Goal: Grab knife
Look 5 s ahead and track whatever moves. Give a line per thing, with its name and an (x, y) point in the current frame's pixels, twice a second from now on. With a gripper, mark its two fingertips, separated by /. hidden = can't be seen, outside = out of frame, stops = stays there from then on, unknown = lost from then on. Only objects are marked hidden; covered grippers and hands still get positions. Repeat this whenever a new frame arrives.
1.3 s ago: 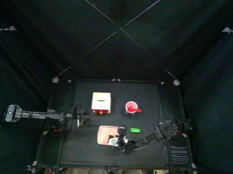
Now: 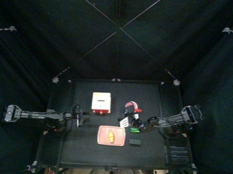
robot's right gripper: (116, 121)/(123, 118) (128, 104)/(134, 101) (136, 109)/(143, 107) (138, 108)/(144, 107) (138, 108)/(144, 107) (136, 108)/(141, 106) (132, 105)/(138, 102) (135, 110)/(141, 108) (135, 112)/(141, 110) (134, 112)/(140, 111) (134, 112)/(139, 111)

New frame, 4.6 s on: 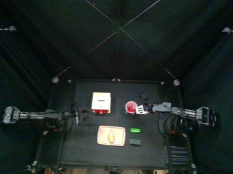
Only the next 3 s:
robot's right gripper: (134, 112)/(140, 111) (134, 112)/(139, 111) (134, 110)/(137, 109) (134, 109)/(137, 108) (135, 107)/(137, 107) (136, 107)/(137, 107) (138, 105)/(138, 105)

